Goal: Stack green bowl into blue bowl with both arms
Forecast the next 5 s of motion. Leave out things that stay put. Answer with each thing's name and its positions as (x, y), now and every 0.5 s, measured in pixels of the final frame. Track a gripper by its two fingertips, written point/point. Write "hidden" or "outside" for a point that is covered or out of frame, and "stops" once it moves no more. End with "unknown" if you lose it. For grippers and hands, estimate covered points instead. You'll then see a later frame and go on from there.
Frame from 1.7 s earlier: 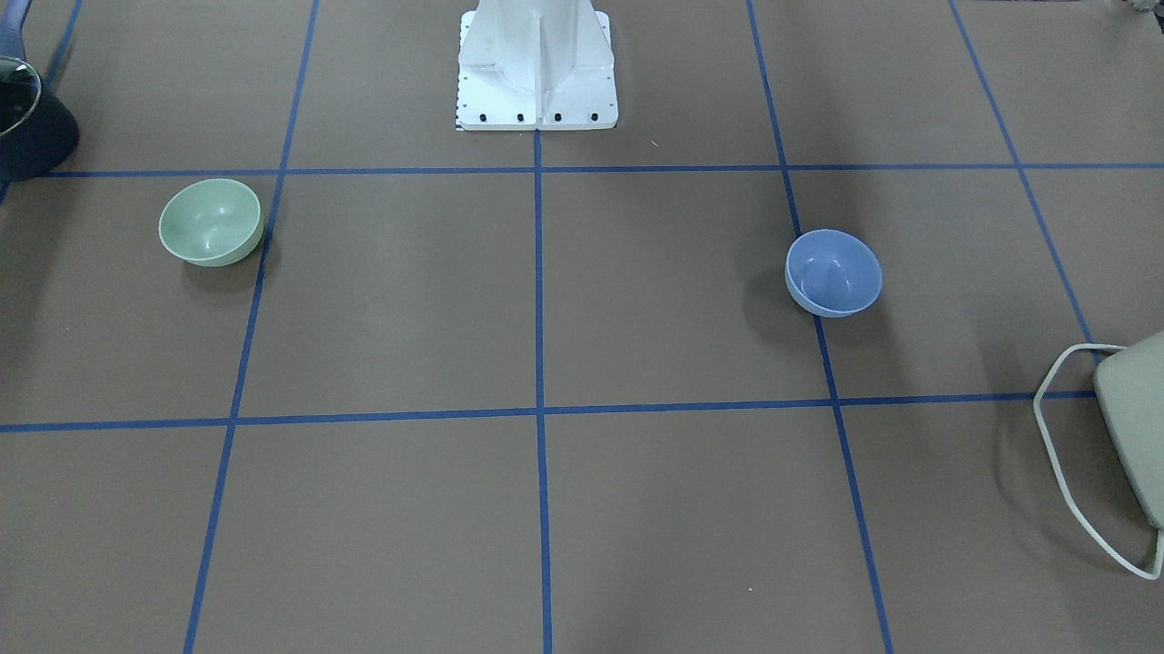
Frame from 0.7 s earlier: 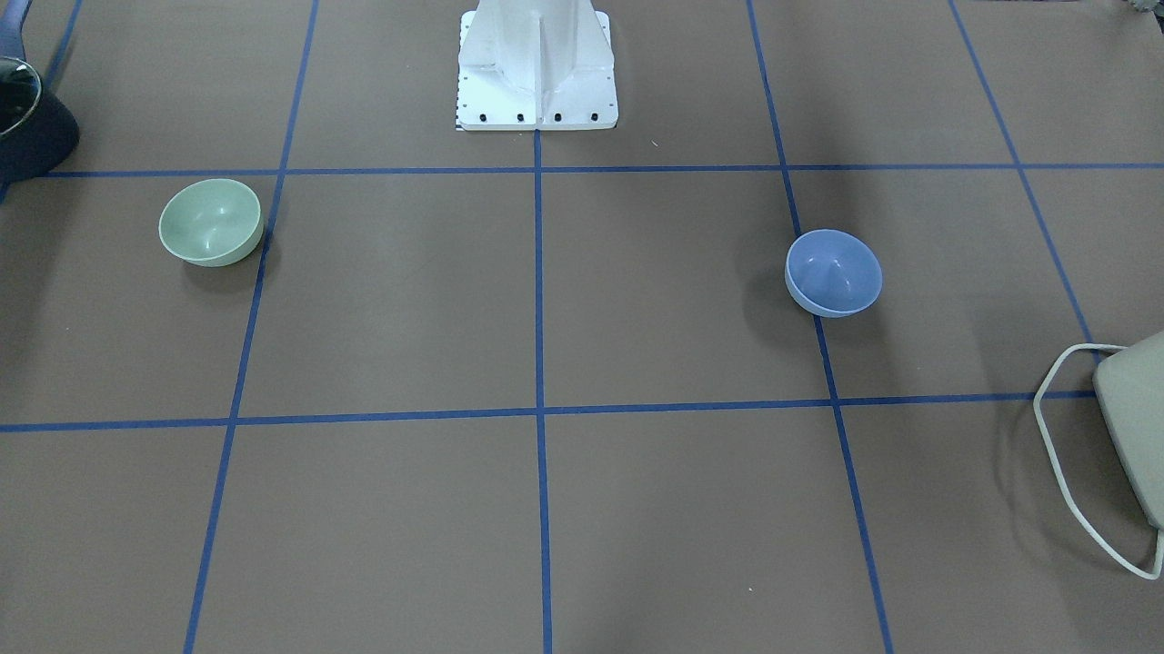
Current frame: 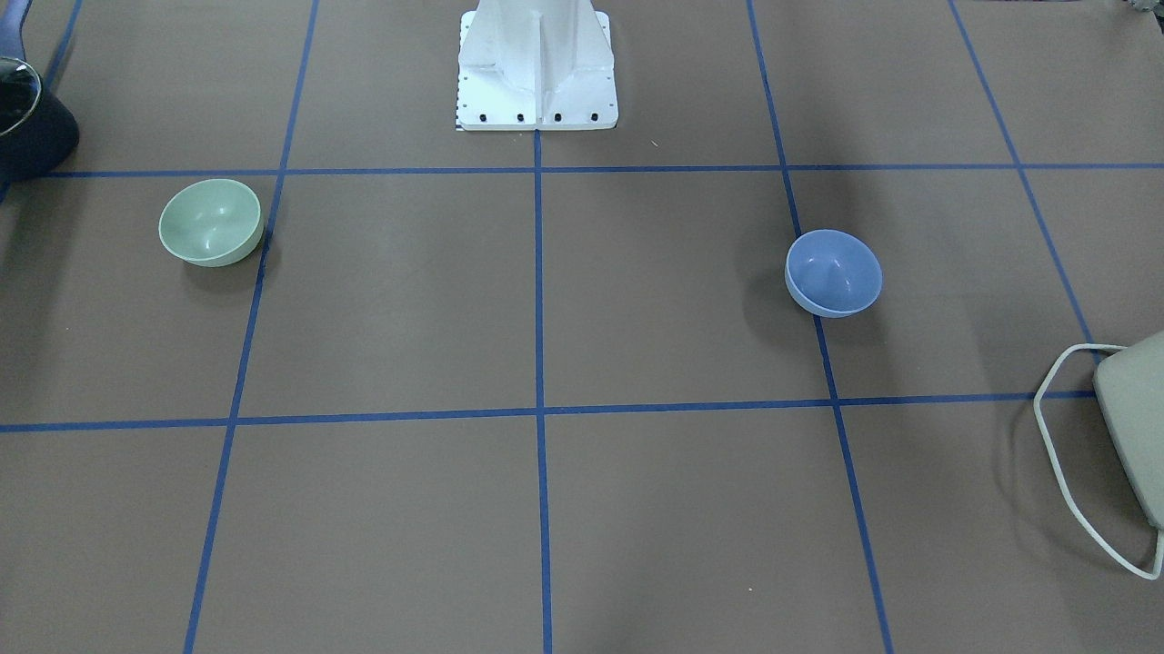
blue bowl: (833, 273) (833, 273) (833, 273) (833, 273) (833, 273) (821, 273) (755, 273) (690, 274) (620, 277) (549, 281) (540, 281)
robot's left gripper: outside outside (1085, 295)/(1020, 277) (963, 293)/(905, 278) (911, 297)/(858, 283) (874, 294)/(862, 291) (846, 280)/(844, 279) (755, 290)/(752, 289) (621, 294)/(618, 293) (587, 293)/(584, 292) (587, 293)/(582, 292)

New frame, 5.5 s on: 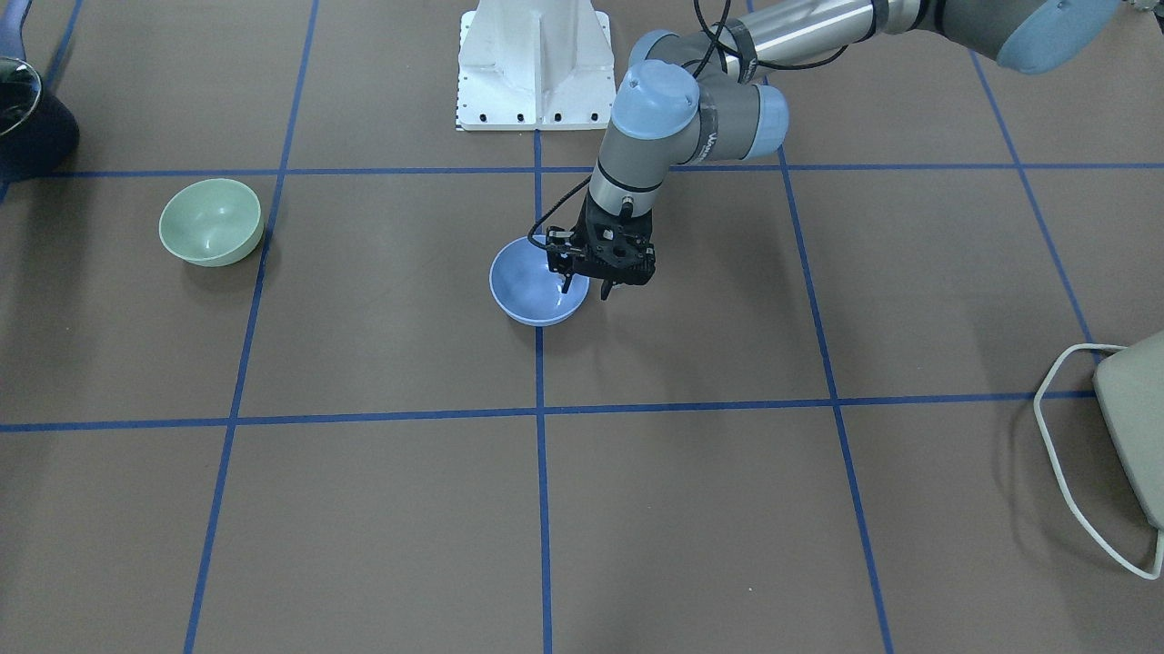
green bowl: (211, 222) (211, 222) (211, 222) (211, 221) (210, 218) (210, 216) (216, 219) (233, 232) (272, 243) (383, 247) (493, 252)
robot's left gripper: (605, 293)/(566, 286) (715, 289)/(648, 274) (966, 304)/(890, 281) outside outside outside outside outside outside stops
robot's right gripper: outside outside (111, 263)/(39, 281) (168, 232)/(99, 245) (187, 221)/(122, 233) (184, 224)/(149, 231) (168, 231)/(164, 231) (180, 241)/(176, 242) (225, 261)/(221, 263) (396, 238)/(392, 239) (491, 254)/(488, 254)

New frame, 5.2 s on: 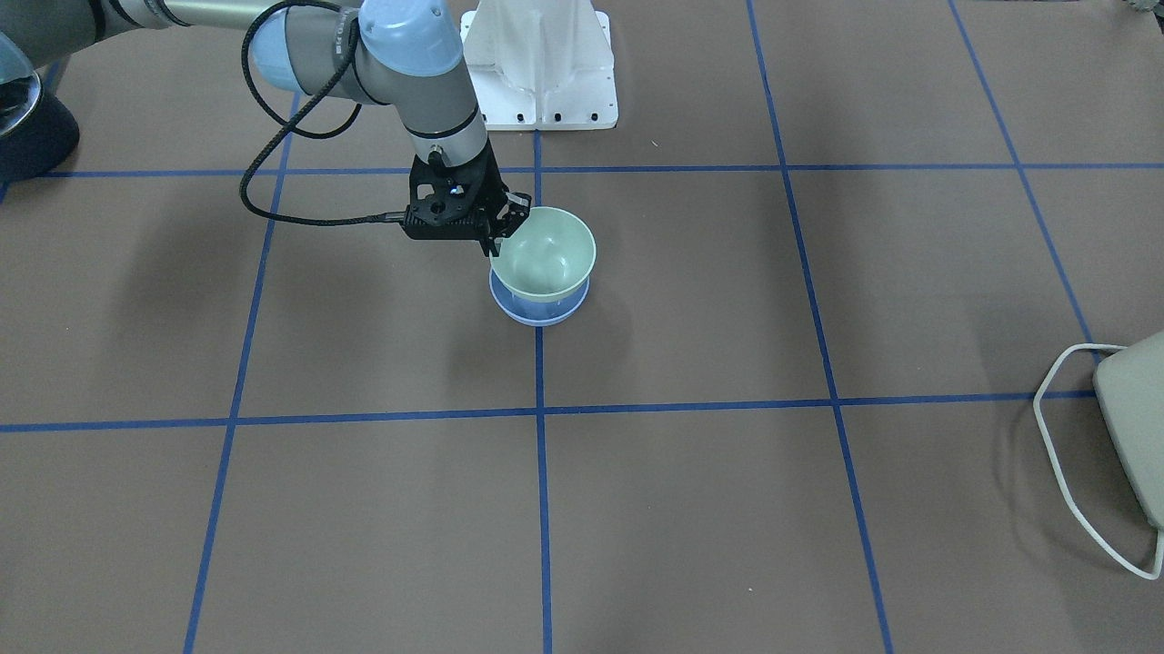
robot's right gripper: (498, 257)/(494, 257) (496, 260)/(493, 260) (494, 267)/(490, 267) (494, 271)/(491, 271) (498, 277)/(494, 277) (495, 277)/(490, 277) (500, 287)/(459, 287) (394, 337)/(318, 345) (146, 372)/(55, 390) outside outside

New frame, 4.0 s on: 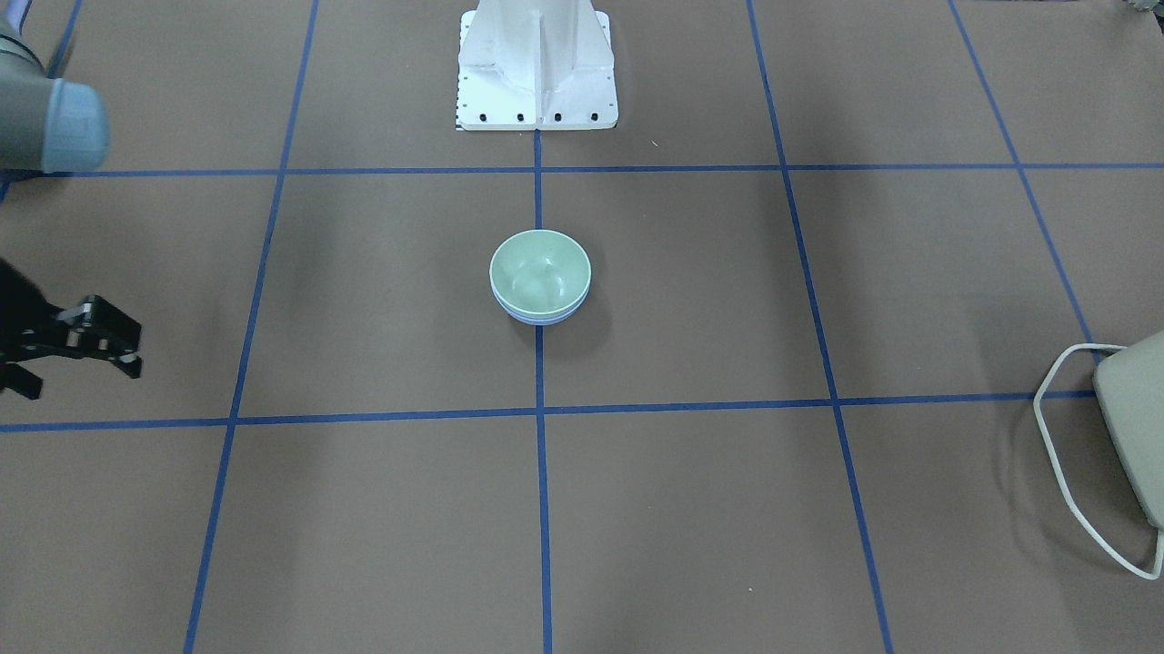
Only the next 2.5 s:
robot's right gripper: (137, 371)/(45, 390) outside outside outside stops

